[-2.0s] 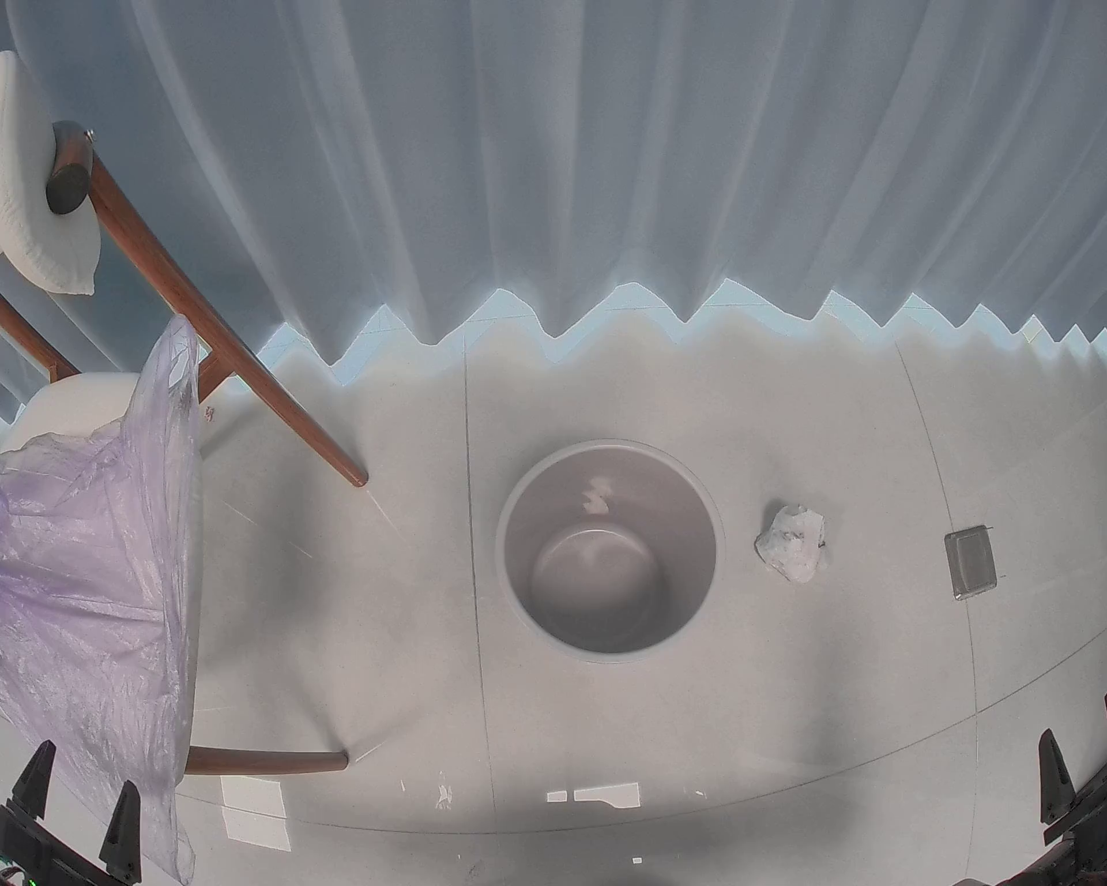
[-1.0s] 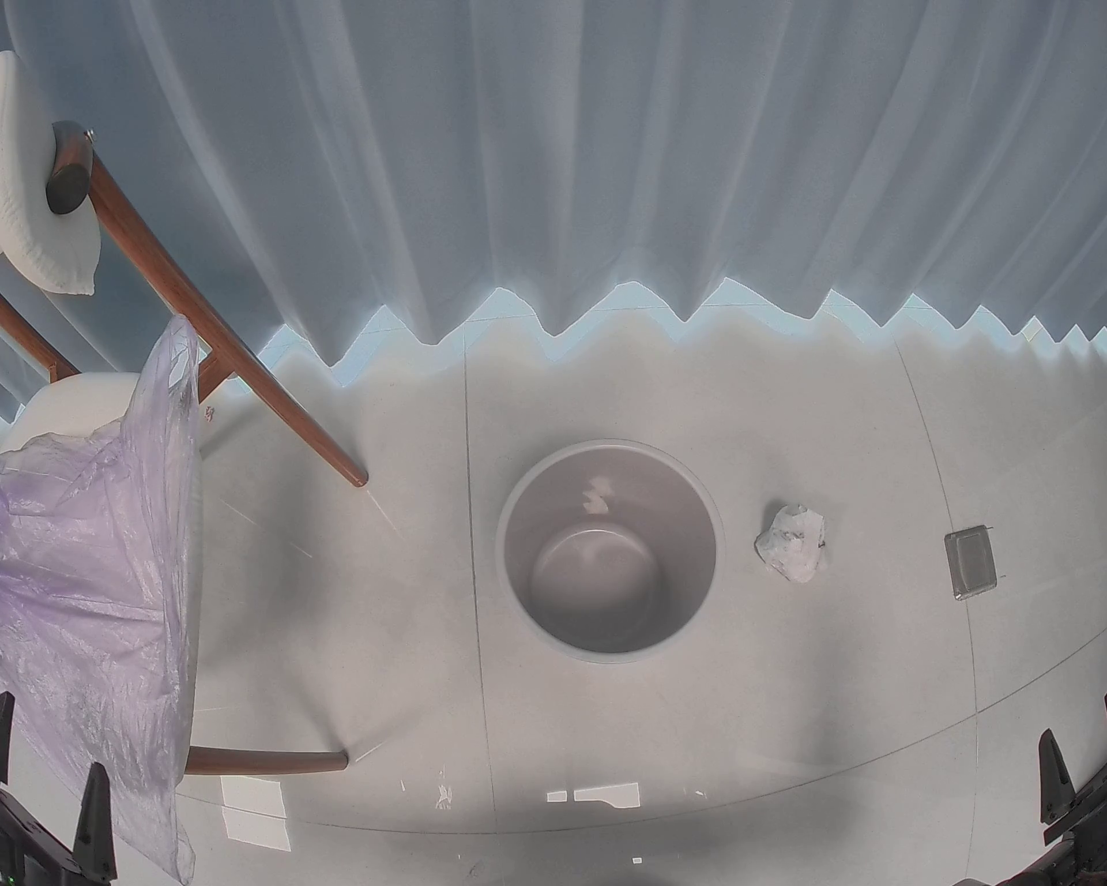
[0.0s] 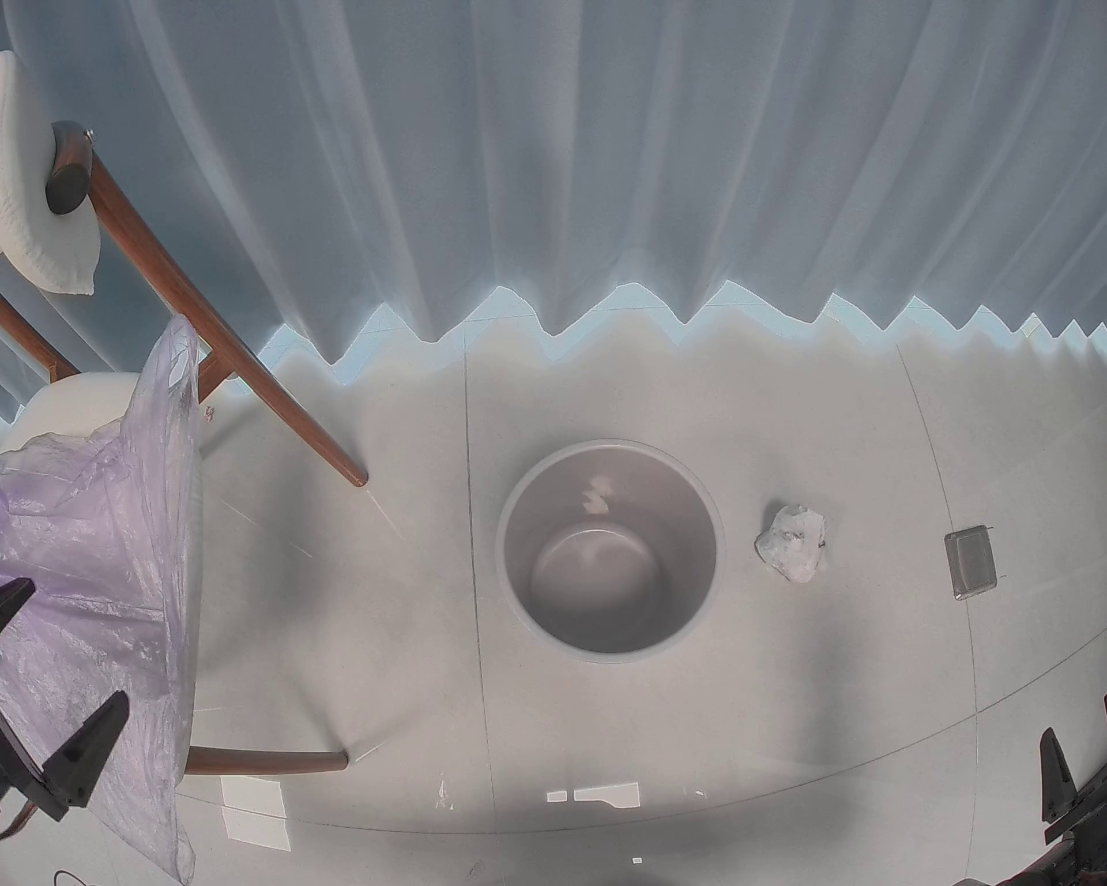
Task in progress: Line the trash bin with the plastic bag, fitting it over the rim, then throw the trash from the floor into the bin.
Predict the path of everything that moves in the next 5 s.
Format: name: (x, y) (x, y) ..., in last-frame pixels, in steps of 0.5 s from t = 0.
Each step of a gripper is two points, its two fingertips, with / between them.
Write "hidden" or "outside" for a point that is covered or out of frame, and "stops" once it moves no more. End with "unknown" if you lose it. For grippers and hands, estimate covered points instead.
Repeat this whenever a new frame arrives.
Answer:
purple plastic bag: (86, 597) (86, 597) (86, 597) (86, 597) (85, 595) (80, 591) (82, 611) (83, 615) (106, 590) (170, 567) (258, 548)
robot's left gripper: (35, 582)/(122, 695) (129, 556)/(216, 678) (126, 577)/(222, 664) (121, 566)/(218, 640) (152, 618)/(163, 626) (170, 621)/(174, 623) (167, 689)/(170, 690) (152, 690)/(155, 692) (160, 652)/(161, 655) (192, 595)/(192, 598) (316, 381)/(317, 380)

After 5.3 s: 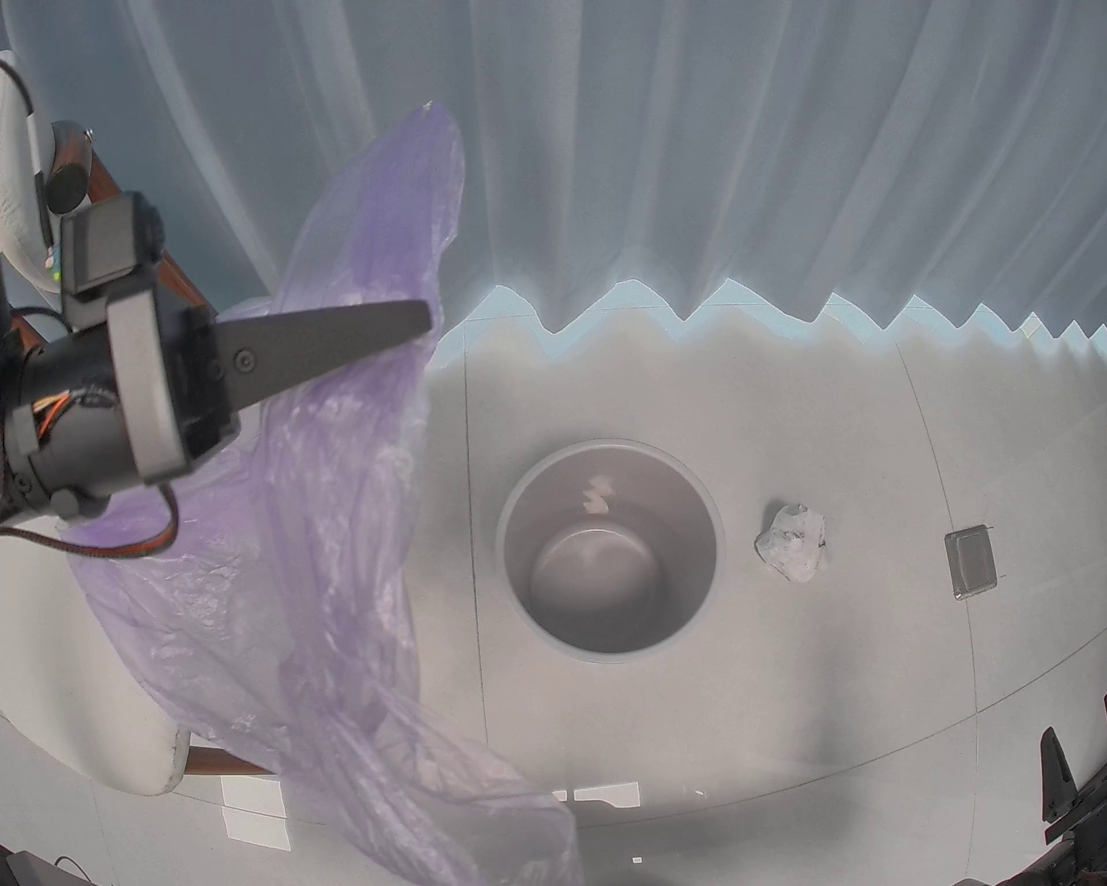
purple plastic bag: (311, 536) (438, 483) (558, 434) (625, 420) (601, 464) (577, 494) (553, 514) (543, 529) (530, 552) (518, 554) (526, 561)
robot's left gripper: (425, 313)/(428, 311) (591, 234)/(596, 231) (630, 231)/(635, 228) (650, 220)/(655, 218) (618, 275)/(623, 273) (536, 420)/(540, 421) (564, 428)/(569, 430) (572, 461)/(576, 463) (508, 639)/(511, 641) (488, 642)/(491, 646) (524, 635)/(527, 638)

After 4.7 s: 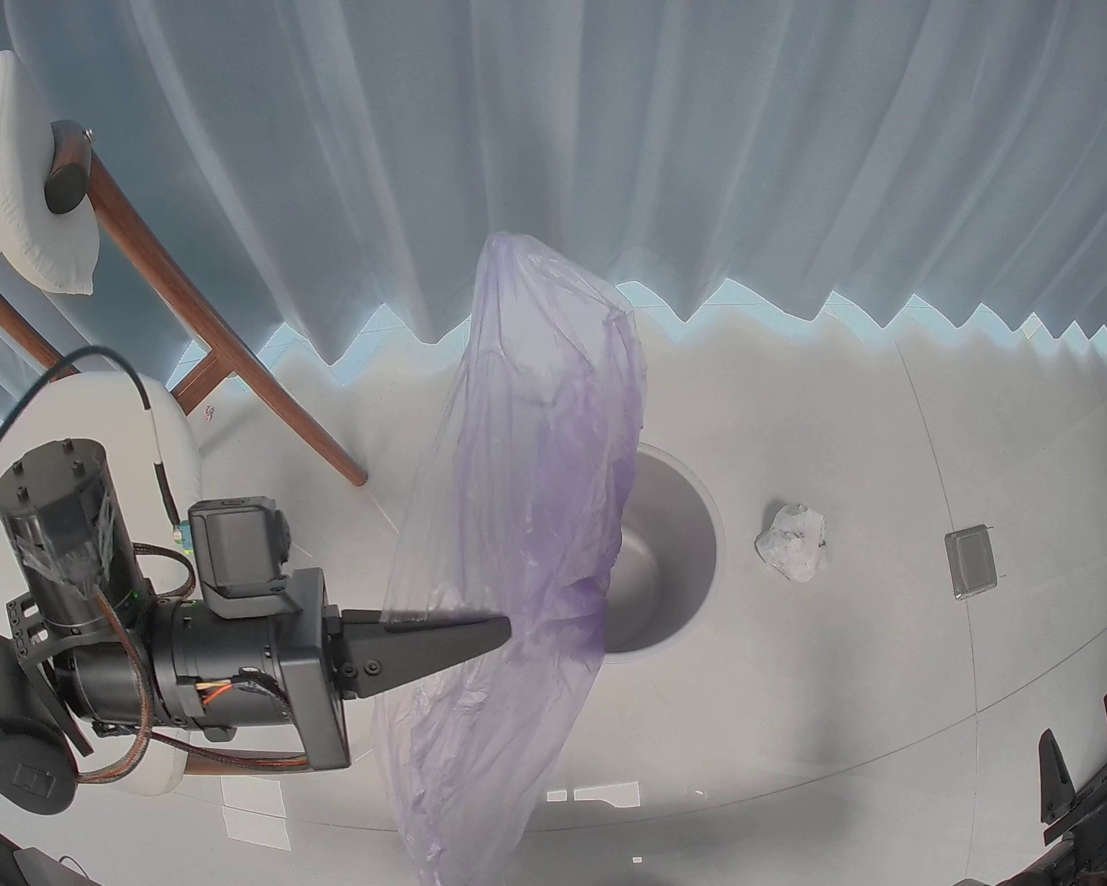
purple plastic bag: (515, 547) (533, 570) (517, 594) (533, 579) (572, 544) (592, 553) (594, 574) (575, 584) (551, 592) (540, 592) (531, 590)
robot's left gripper: (503, 627)/(506, 631) (523, 658)/(526, 661) (488, 729)/(490, 733) (523, 677)/(526, 681) (592, 512)/(595, 514) (598, 559)/(600, 562) (600, 549)/(603, 551) (604, 532)/(607, 534) (592, 517)/(596, 519) (580, 526)/(583, 529) (565, 552)/(568, 554)

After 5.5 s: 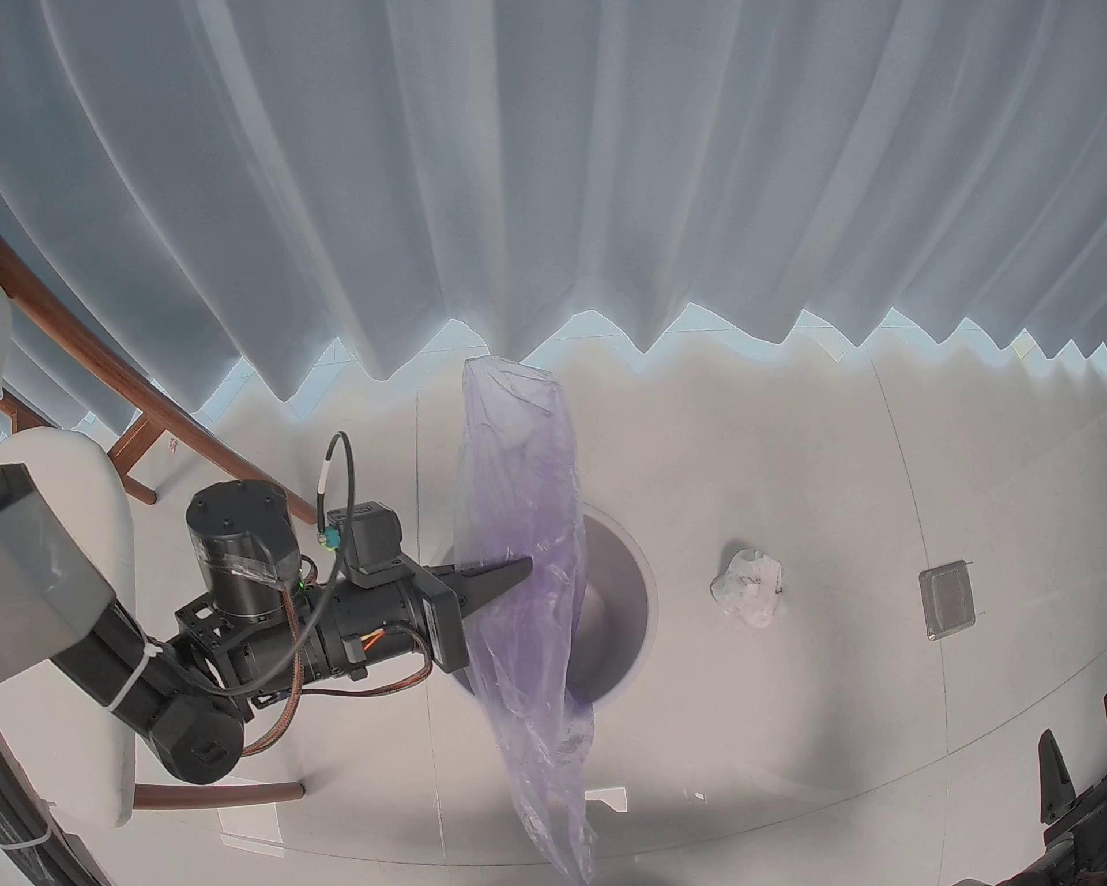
robot's left gripper: (523, 562)/(526, 563) (535, 544)/(540, 546) (523, 586)/(528, 588) (518, 591)/(523, 593) (518, 589)/(523, 591) (520, 579)/(525, 581) (522, 585)/(527, 587) (524, 592)/(529, 594) (521, 598)/(527, 600) (520, 590)/(525, 592) (516, 584)/(521, 586)
robot's right gripper: (1048, 735)/(1106, 701) (1048, 736)/(1106, 701) (1044, 739)/(1103, 702) (1049, 734)/(1105, 701) outside outside (1059, 586)/(1045, 625) (940, 685)/(947, 730) (808, 704)/(878, 699) (672, 761)/(758, 701) (579, 822)/(669, 744)

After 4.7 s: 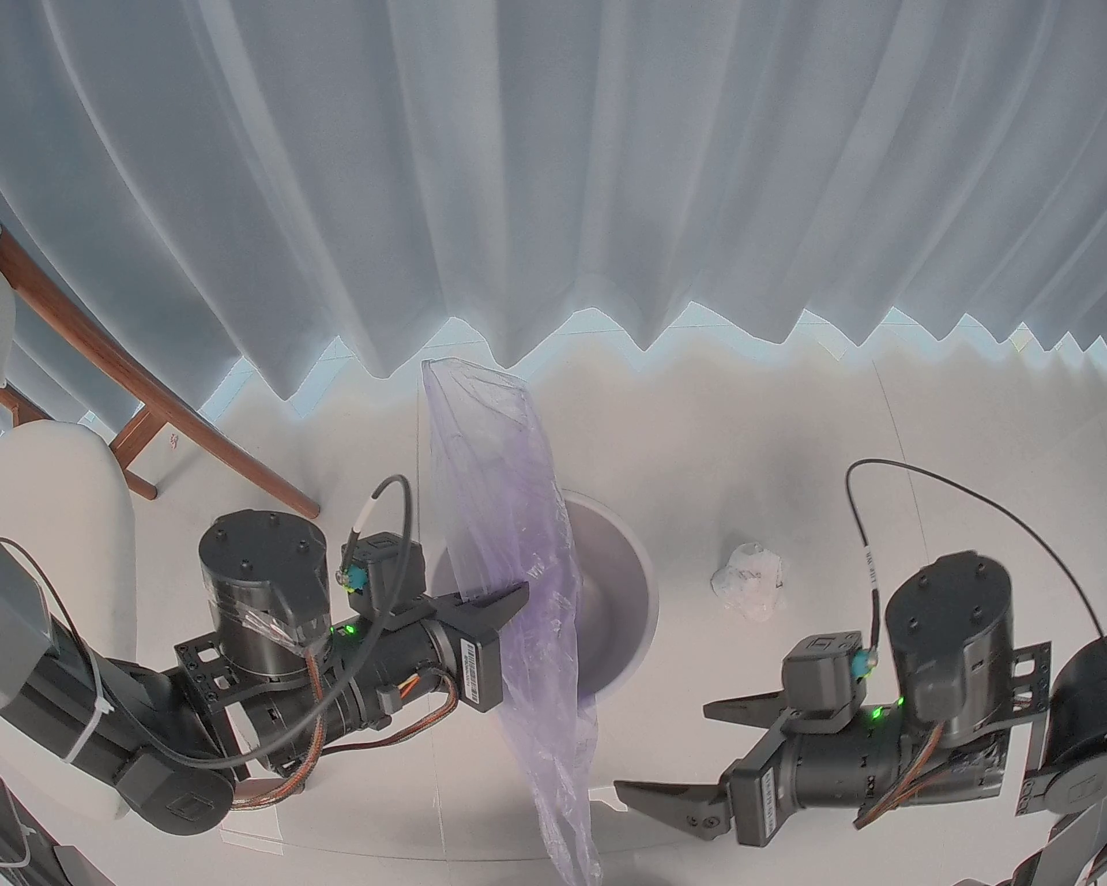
purple plastic bag: (512, 588) (509, 590) (507, 590) (509, 587) (514, 585) (533, 597) (553, 591) (540, 592) (540, 599) stops
robot's left gripper: (520, 589)/(525, 591) (516, 584)/(521, 586) (516, 583)/(521, 585) (512, 569)/(517, 571) (519, 562)/(524, 564) (536, 554)/(541, 556) (547, 596)/(552, 598) (550, 594)/(555, 597) (541, 595)/(546, 597) (506, 587)/(606, 616) (423, 609)/(530, 632)
robot's right gripper: (623, 793)/(711, 720) (566, 839)/(656, 759) (573, 834)/(664, 757) (590, 808)/(680, 738) (580, 797)/(648, 748) (667, 710)/(673, 709) (723, 600)/(727, 602) (715, 522)/(719, 524) stops

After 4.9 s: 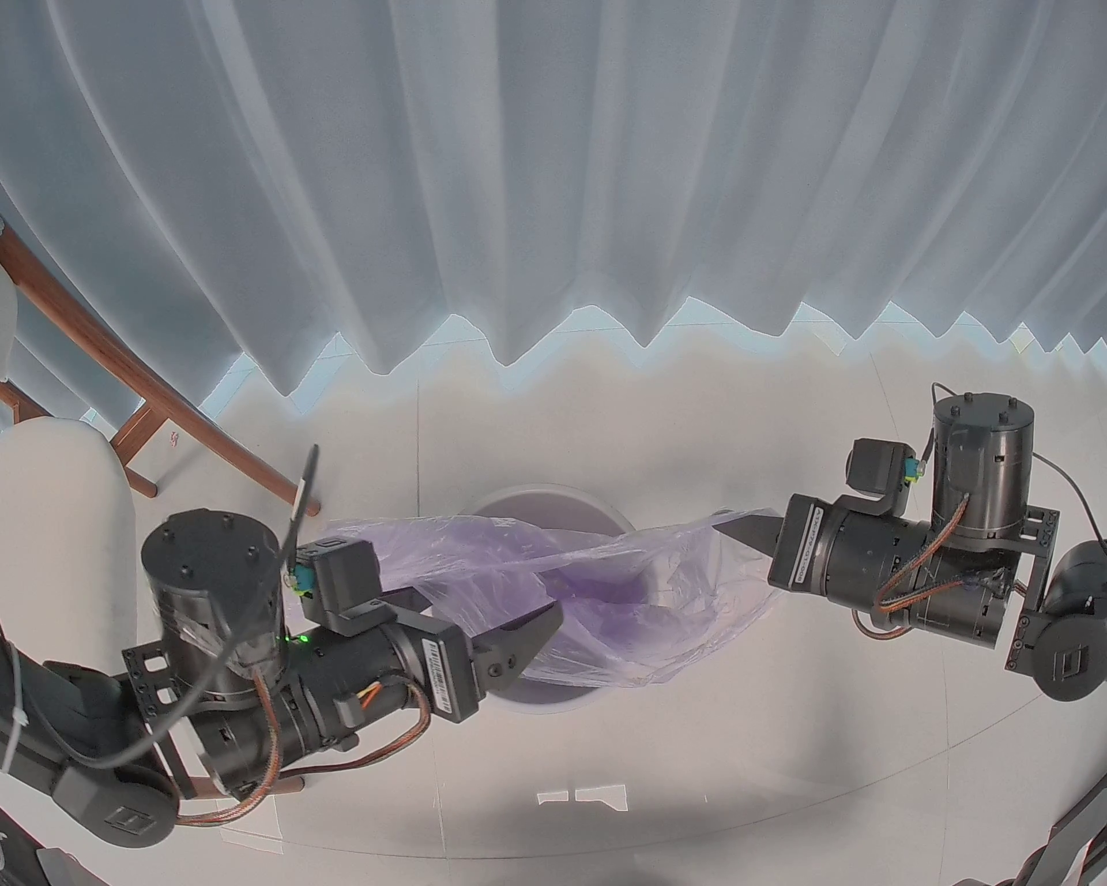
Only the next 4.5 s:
purple plastic bag: (547, 597) (547, 602) (547, 602) (547, 600) (550, 602) (552, 579) (555, 555) (560, 540) (564, 527) (568, 523)
robot's left gripper: (446, 592)/(554, 615) (348, 641)/(453, 668) (305, 612)/(407, 630) (272, 635)/(368, 659) (296, 596)/(390, 607) (292, 550)/(383, 550) (298, 541)/(387, 539) (299, 513)/(384, 506) (325, 481)/(394, 474) (373, 493)/(377, 492)
robot's right gripper: (721, 526)/(726, 527) (727, 524)/(732, 525) (728, 524)/(732, 525) (730, 523)/(734, 524) (729, 523)/(733, 524) (728, 519)/(732, 520) (748, 486)/(752, 487) (759, 478)/(762, 480) stops

